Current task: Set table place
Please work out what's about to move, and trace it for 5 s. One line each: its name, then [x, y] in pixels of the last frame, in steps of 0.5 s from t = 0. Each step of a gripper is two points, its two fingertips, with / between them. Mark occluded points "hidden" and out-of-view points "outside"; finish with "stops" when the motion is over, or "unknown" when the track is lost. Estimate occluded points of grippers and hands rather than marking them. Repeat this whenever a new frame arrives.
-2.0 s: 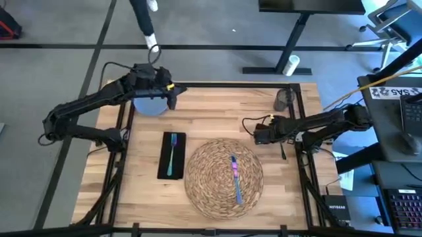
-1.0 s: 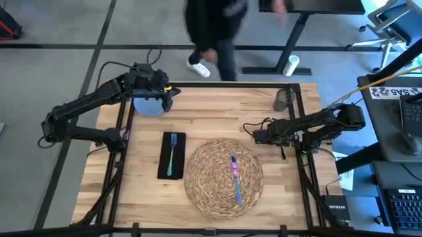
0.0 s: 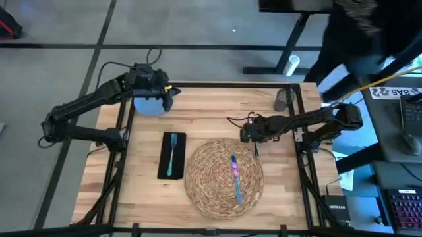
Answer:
iridescent spoon: [254, 137] [249, 138] [251, 159] [253, 170] [253, 171] [252, 172] [251, 174] stops
right gripper: [252, 135]/[256, 134] [246, 136]/[250, 135] [249, 157]/[253, 156] [251, 168]/[255, 168] [251, 169]/[255, 169] [250, 170]/[254, 170] [249, 172]/[253, 172] stops

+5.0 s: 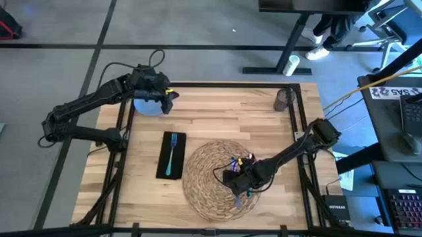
iridescent knife: [236, 182] [239, 182] [244, 178] [247, 177] stops

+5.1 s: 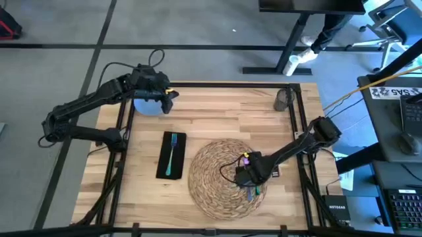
right gripper: [251, 171]/[259, 172] [251, 171]/[260, 172] [251, 171]/[260, 172] [252, 169]/[260, 170] [249, 161]/[258, 161] [244, 150]/[253, 149] [245, 150]/[254, 148] [248, 153]/[257, 150] stops

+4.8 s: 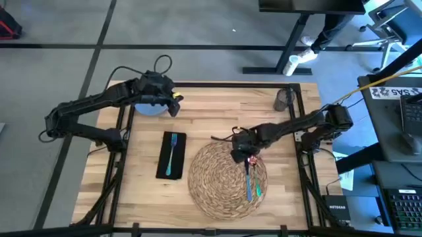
right gripper: [247, 153]/[256, 150] [248, 160]/[257, 157] [248, 161]/[257, 159] [248, 161]/[258, 159] [249, 161]/[258, 159] stops

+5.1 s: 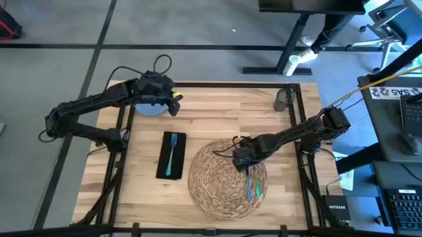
iridescent spoon: [256, 174] [256, 174] [256, 174] [256, 174] [256, 174] [256, 174] [255, 173] [254, 168] [252, 162] [251, 158] [250, 156]
iridescent knife: [247, 176] [247, 176] [247, 176] [247, 176] [247, 176] [247, 176] [247, 175] [246, 170] [244, 164] [243, 160] [242, 158]
round woven placemat: [228, 179] [228, 179] [228, 179] [228, 179] [228, 179] [228, 179] [227, 177] [226, 172] [224, 166] [223, 163] [223, 160]
right gripper: [251, 162]/[256, 160] [247, 157]/[252, 155] [247, 159]/[251, 157] [248, 160]/[251, 158] [247, 160]/[251, 158] [244, 158]/[247, 156] [239, 153]/[243, 152] [237, 147]/[241, 145] [236, 140]/[239, 139] [235, 137]/[238, 136] [234, 135]/[237, 133]

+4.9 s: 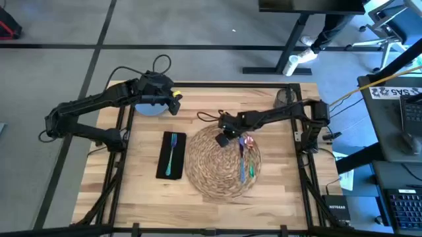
left gripper: [163, 105]/[152, 105] [163, 105]/[152, 105] [163, 105]/[152, 105] [161, 105]/[151, 105] [159, 104]/[150, 104] [156, 108]/[147, 107] [153, 114]/[144, 112] stops
right gripper: [234, 135]/[237, 134] [233, 133]/[237, 132] [231, 132]/[234, 131] [231, 135]/[235, 134] [231, 138]/[235, 136] [231, 138]/[235, 137] [233, 135]/[237, 134] [235, 128]/[239, 127] stops

